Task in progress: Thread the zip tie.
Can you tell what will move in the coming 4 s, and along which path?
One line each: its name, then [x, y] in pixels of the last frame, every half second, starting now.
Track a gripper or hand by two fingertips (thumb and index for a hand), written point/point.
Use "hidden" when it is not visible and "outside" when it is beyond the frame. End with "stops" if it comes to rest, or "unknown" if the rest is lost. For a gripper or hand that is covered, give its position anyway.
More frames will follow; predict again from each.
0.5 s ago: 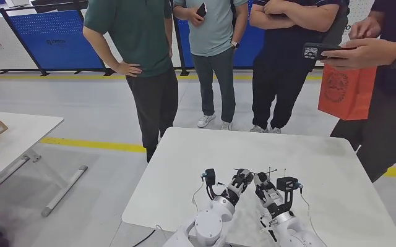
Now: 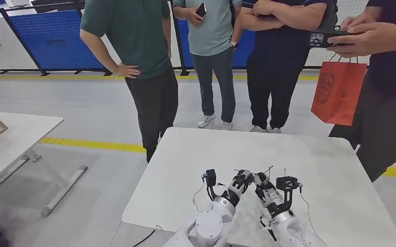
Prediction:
black zip tie: [254, 172] [255, 173] [255, 173] [256, 174] [248, 169] [247, 169] [247, 167] [233, 162] [229, 167]
green-shirted person's left hand: [139, 66]/[141, 72] [134, 69]/[137, 75] [130, 73]/[133, 78] [126, 76]/[129, 81] [126, 75]/[129, 81] [128, 72]/[131, 77] [132, 67]/[135, 72] [131, 65]/[133, 71] [118, 68]/[121, 73]
green-shirted person's right hand: [170, 54]/[169, 59] [166, 56]/[165, 61] [162, 58]/[161, 63] [158, 60]/[158, 65] [158, 60]/[158, 65] [160, 57]/[160, 62] [164, 54]/[163, 59] [163, 52]/[162, 58] [153, 54]/[152, 59]
light-shirted person's left hand: [199, 9]/[203, 19] [196, 9]/[200, 19] [193, 9]/[198, 18] [190, 9]/[195, 17] [195, 6]/[200, 14] [202, 6]/[205, 17] [194, 2]/[198, 11] [179, 4]/[183, 11] [178, 3]/[181, 10]
light-shirted person's right hand: [231, 48]/[232, 52] [228, 47]/[229, 51] [225, 46]/[226, 50] [222, 45]/[223, 49] [225, 43]/[226, 47] [227, 40]/[228, 44] [220, 38]/[222, 41] [207, 33]/[209, 38] [206, 35]/[208, 40]
bag carrier's left hand: [348, 28]/[342, 28] [349, 19]/[343, 20] [349, 10]/[344, 12] [350, 2]/[345, 4] [354, 2]/[350, 3] [355, 2]/[351, 3] [342, 10]/[335, 14] [332, 48]/[323, 48] [329, 66]/[322, 67]
bag carrier's right hand: [348, 30]/[328, 40] outside outside outside outside outside [348, 2]/[338, 3] [353, 1]/[340, 4] [359, 6]/[342, 8]
robot's left gripper: [249, 170]/[249, 169] [251, 170]/[251, 169] [253, 170]/[253, 169] [254, 169]/[254, 169] [249, 164]/[249, 163] [249, 163]/[249, 163] [246, 162]/[246, 162] [231, 156]/[231, 156] [227, 161]/[227, 161]
robot's right gripper: [253, 174]/[256, 174] [254, 174]/[254, 174] [253, 174]/[253, 174] [251, 176]/[251, 176] [252, 177]/[252, 177] [252, 177]/[252, 177] [252, 176]/[252, 176] [264, 179]/[285, 178] [292, 179]/[309, 183]

